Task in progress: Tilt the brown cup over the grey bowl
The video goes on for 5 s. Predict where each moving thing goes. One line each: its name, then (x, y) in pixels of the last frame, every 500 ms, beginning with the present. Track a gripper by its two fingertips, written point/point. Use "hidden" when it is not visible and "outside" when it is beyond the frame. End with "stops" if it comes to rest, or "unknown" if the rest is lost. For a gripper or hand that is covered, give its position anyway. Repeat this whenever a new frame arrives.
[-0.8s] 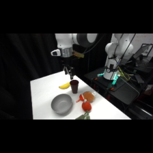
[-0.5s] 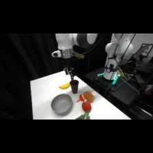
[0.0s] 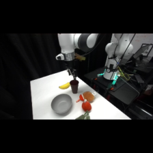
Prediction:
brown cup: (74, 86) (74, 86) (74, 87) (74, 87) (73, 88) (71, 87) (69, 86) (67, 86) (65, 87) (69, 82) (64, 85)
gripper: (70, 75)/(75, 80) (75, 78)/(80, 82) (74, 82)/(79, 87) (73, 87)/(78, 91) (74, 90)/(75, 91) (75, 89)/(75, 90) (73, 81)/(74, 81) (68, 87)/(69, 87) (65, 85)/(66, 84) (71, 77)/(72, 76) (69, 78)/(69, 77)

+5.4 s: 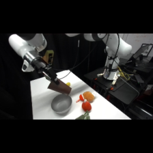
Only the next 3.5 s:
brown cup: (60, 87) (58, 83) (57, 79) (63, 80) (70, 84) (72, 85) stops
gripper: (60, 84)/(60, 84) (52, 82)/(53, 82) (56, 78)/(56, 78) (65, 80)/(65, 80) (73, 84)/(73, 85) (73, 85)/(74, 86) (72, 83)/(76, 85) (71, 74)/(76, 78)

